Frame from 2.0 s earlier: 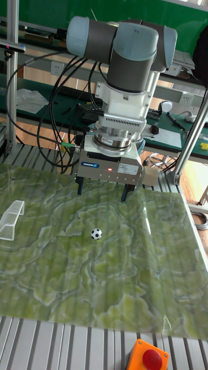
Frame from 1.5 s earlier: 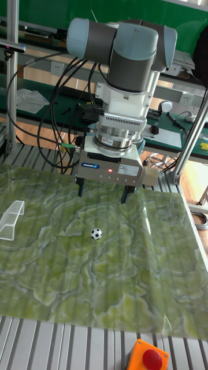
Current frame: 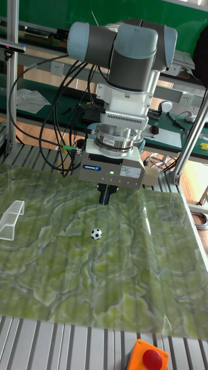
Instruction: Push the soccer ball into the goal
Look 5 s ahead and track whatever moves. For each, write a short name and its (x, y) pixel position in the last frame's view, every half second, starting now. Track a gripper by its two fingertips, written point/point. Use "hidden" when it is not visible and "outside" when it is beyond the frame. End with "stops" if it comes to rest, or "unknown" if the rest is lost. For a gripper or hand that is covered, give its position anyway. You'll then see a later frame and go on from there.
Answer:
robot gripper: (101, 203)/(106, 204) (101, 203)/(106, 204) (101, 203)/(106, 204) (101, 203)/(107, 204) (101, 203)/(107, 204) (101, 203)/(106, 204) (100, 203)/(106, 204) (100, 203)/(105, 204) (106, 202)/(111, 203) (118, 199)/(123, 200) (125, 191)/(130, 192)

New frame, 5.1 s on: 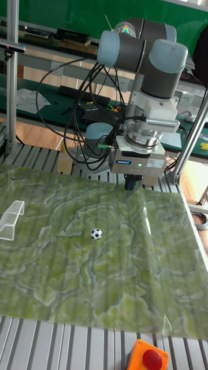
robot gripper: (126, 189)/(131, 190) (117, 192)/(122, 193) (108, 195)/(113, 196) (107, 197)/(112, 198) (111, 200)/(116, 200) (116, 200)/(121, 201) (148, 199)/(153, 199) (157, 201)/(162, 202) (150, 206)/(154, 207) (145, 208)/(150, 209) (141, 208)/(146, 209)

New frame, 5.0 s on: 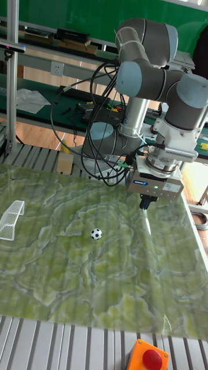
robot gripper: (141, 208)/(146, 209) (143, 209)/(147, 210) (144, 211)/(149, 212) (144, 214)/(149, 215) (137, 228)/(141, 229) (133, 234)/(137, 235) (130, 235)/(134, 236) (128, 236)/(132, 237) (128, 236)/(133, 237) (131, 236)/(135, 237) (135, 237)/(139, 237)

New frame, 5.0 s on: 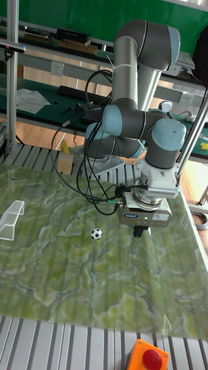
robot gripper: (135, 237)/(139, 237) (136, 237)/(141, 238) (135, 238)/(139, 239) (126, 240)/(131, 241) (118, 240)/(122, 240) (108, 236)/(112, 237) (108, 235)/(113, 236) (112, 235)/(116, 235) (114, 236)/(118, 237) (115, 239)/(119, 240) (114, 239)/(119, 240)

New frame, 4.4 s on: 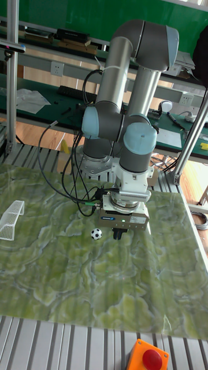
small black and white soccer ball: (96, 234) (96, 234) (96, 234) (96, 234) (96, 234) (96, 234) (96, 234) (96, 234) (96, 234) (85, 234) (58, 233)
robot gripper: (115, 239)/(119, 240) (114, 239)/(119, 240) (114, 239)/(118, 240) (114, 240)/(118, 240) (115, 240)/(119, 241) (114, 240)/(118, 240) (110, 238)/(115, 238) (108, 237)/(112, 238) (106, 238)/(110, 238) (107, 239)/(112, 239) (113, 241)/(118, 242)

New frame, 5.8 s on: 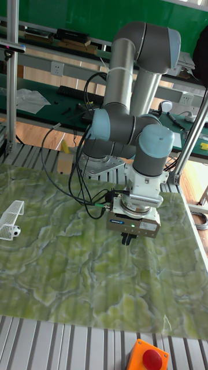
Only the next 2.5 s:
robot gripper: (123, 244)/(128, 245) (119, 248)/(124, 249) (115, 252)/(120, 253) (111, 256)/(116, 257) (105, 253)/(110, 253) (100, 249)/(105, 250)

